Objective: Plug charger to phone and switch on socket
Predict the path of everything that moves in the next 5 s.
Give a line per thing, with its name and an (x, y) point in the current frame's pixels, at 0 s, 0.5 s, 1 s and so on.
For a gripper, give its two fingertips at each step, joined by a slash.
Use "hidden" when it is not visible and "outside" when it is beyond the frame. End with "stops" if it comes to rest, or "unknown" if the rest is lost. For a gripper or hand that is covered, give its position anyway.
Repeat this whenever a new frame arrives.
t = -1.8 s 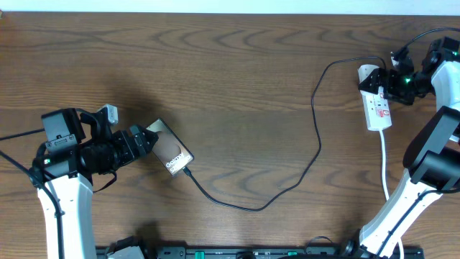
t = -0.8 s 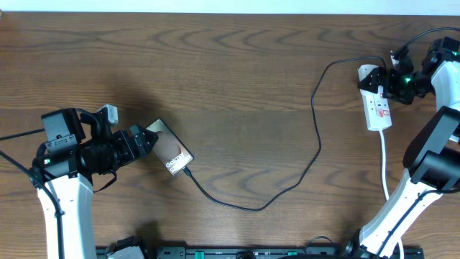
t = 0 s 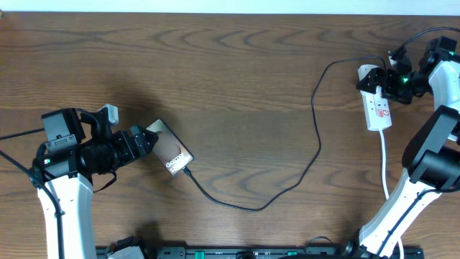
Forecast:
robot's left gripper: (132, 149)/(157, 137) (132, 149)/(157, 137) (132, 149)/(157, 137) (132, 149)/(157, 137) (132, 149)/(157, 137) (132, 149)/(157, 137) (132, 149)/(157, 137) (137, 148)/(165, 142) (138, 135)/(173, 144) (119, 135)/(158, 143) (120, 148)/(155, 148)
robot's right gripper: (357, 87)/(381, 95) (357, 86)/(381, 94) (358, 90)/(384, 101) (395, 66)/(434, 79) (396, 72)/(435, 85) stops

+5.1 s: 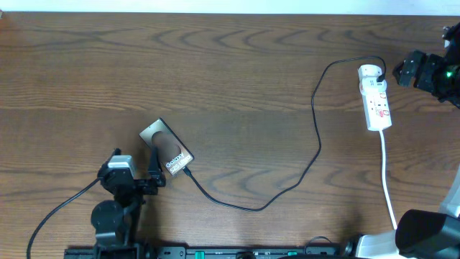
robot's right gripper: (396, 72)/(435, 85) (396, 72)/(435, 85) (396, 72)/(435, 85) (396, 72)/(435, 85) (392, 52)/(431, 62) (337, 19)/(386, 8) (324, 85)/(370, 71) (329, 128)/(374, 120) (324, 145)/(363, 140) (324, 149)/(363, 145) (324, 149)/(363, 145)

